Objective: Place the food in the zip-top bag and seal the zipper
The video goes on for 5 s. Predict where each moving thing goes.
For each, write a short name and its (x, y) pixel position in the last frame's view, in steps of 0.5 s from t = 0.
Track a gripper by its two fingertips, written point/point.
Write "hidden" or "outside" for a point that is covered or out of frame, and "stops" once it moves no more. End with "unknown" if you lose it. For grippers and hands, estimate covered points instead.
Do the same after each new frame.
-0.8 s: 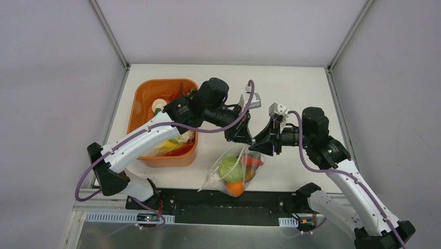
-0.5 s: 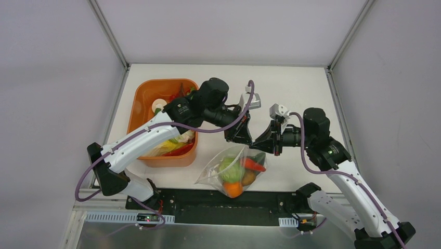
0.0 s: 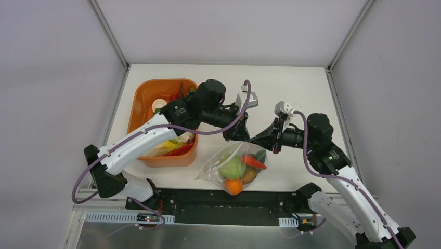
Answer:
clear zip-top bag of toy food: (234, 167) (238, 159) (233, 157) (230, 155) (232, 156) (233, 160) (235, 161) (237, 159) (239, 156) (240, 155) (241, 152)
robot's left gripper: (251, 139)/(251, 140) (244, 139)/(244, 139) (234, 136)/(234, 136) (235, 138)/(235, 138) (239, 140)/(239, 141) (240, 145)/(241, 145) (241, 145)/(241, 145) (238, 142)/(238, 142) (225, 143)/(225, 143) (212, 143)/(212, 143) (209, 141)/(210, 141)
robot's right gripper: (250, 139)/(250, 139) (254, 132)/(254, 132) (261, 125)/(261, 125) (255, 133)/(263, 125) (251, 141)/(257, 127) (249, 145)/(249, 136) (250, 142)/(250, 142) (251, 138)/(251, 138) (253, 134)/(253, 134) (255, 132)/(255, 132) (255, 131)/(255, 131)

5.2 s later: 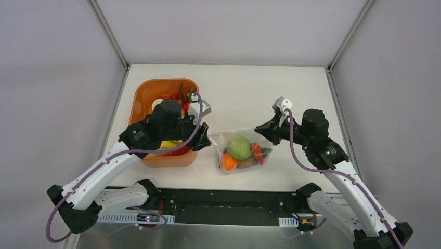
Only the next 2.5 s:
clear zip-top bag of toy food: (241, 149) (249, 124) (251, 119) (243, 135) stops
robot's left gripper: (205, 134)/(212, 142) (201, 121)/(216, 133) (196, 120)/(211, 133) (195, 120)/(211, 132) (175, 117)/(196, 123) (140, 122)/(162, 115)
robot's right gripper: (255, 128)/(255, 128) (259, 96)/(259, 96) (247, 151)/(250, 138) (242, 124)/(253, 122) (248, 116)/(265, 115) (284, 103)/(300, 113)

